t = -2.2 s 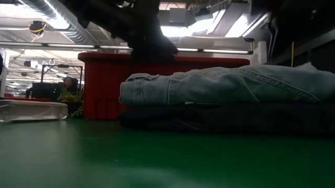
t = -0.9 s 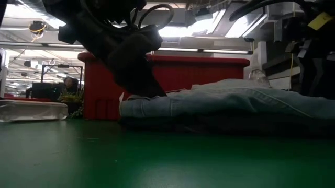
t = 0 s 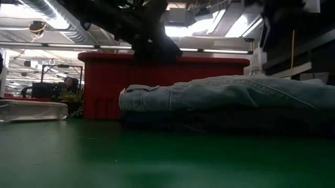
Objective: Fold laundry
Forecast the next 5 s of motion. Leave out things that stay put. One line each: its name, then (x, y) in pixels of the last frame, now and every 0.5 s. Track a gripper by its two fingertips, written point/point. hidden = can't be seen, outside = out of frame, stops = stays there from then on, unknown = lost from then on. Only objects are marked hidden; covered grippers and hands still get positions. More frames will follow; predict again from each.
left gripper: (179, 57)/(139, 64) (166, 92)/(146, 93) (159, 101)/(142, 102) (160, 97)/(141, 98) (173, 74)/(138, 77) (180, 61)/(138, 70) (173, 94)/(143, 98) (172, 97)/(147, 99) outside outside (135, 16)/(111, 18)
right gripper: (262, 50)/(271, 51) (257, 89)/(272, 89) (259, 100)/(274, 100) (258, 96)/(272, 96) (255, 75)/(263, 74) (246, 64)/(253, 64) (245, 88)/(259, 88) (242, 87)/(257, 87) (231, 61)/(241, 61) (221, 35)/(225, 35) (213, 43)/(216, 43)

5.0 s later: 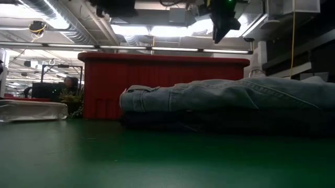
left gripper: (135, 15)/(111, 17) (142, 31)/(114, 34) (151, 52)/(127, 54) (152, 56)/(128, 58) (150, 61)/(128, 62) (147, 69)/(128, 71) (146, 80)/(131, 81) (145, 91)/(134, 92) (145, 97)/(138, 98) (151, 87)/(147, 88) (169, 61)/(165, 62)
right gripper: (214, 43)/(218, 43) (193, 38)/(197, 39) (188, 37)/(192, 37) (188, 37)/(191, 37) (188, 37)/(192, 37) (188, 37)/(192, 37) (188, 37)/(192, 37) (188, 37)/(192, 37) (188, 37)/(192, 37) (188, 37)/(192, 37) (201, 32)/(205, 33)

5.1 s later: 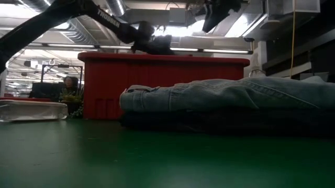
dark green garment: (170, 73) (188, 46) (185, 29) (187, 26) (187, 26) (187, 26) (187, 26) (187, 26) (188, 26) (189, 25) (193, 24)
left gripper: (172, 57)/(167, 58) (181, 19)/(176, 20) outside outside outside outside outside outside outside outside outside
right gripper: (203, 31)/(207, 32) (226, 15)/(229, 16) (234, 11)/(238, 12) (221, 8)/(227, 6) (217, 6)/(224, 6) (215, 3)/(220, 3) outside outside outside outside outside

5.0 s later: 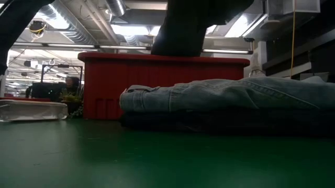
dark green garment: (193, 24) (233, 31) (238, 30) (246, 32) (265, 44) (270, 56) (273, 65) (276, 75) (277, 78) stops

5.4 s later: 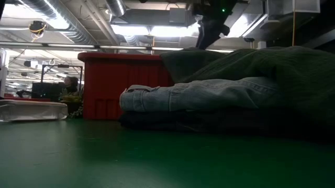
dark green garment: (277, 78) (276, 75) (275, 72) (278, 60) (279, 58) (280, 57) (280, 57) (280, 55) (217, 41) (160, 22) (157, 60)
right gripper: (196, 52)/(202, 53) (201, 40)/(207, 40) (207, 27)/(212, 28) (215, 0)/(219, 1) outside outside outside outside outside outside outside

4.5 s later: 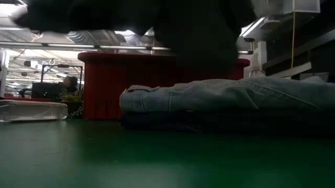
dark green garment: (160, 22) (157, 60) (167, 68) (167, 68) (167, 68) (159, 67) (136, 65) (139, 42) (154, 42) (154, 57) (154, 72)
left gripper: outside outside (120, 23)/(111, 21) (90, 15)/(81, 16) (62, 74)/(52, 75) (52, 113)/(40, 113) (42, 70)/(36, 70) outside outside outside (27, 72)/(23, 73)

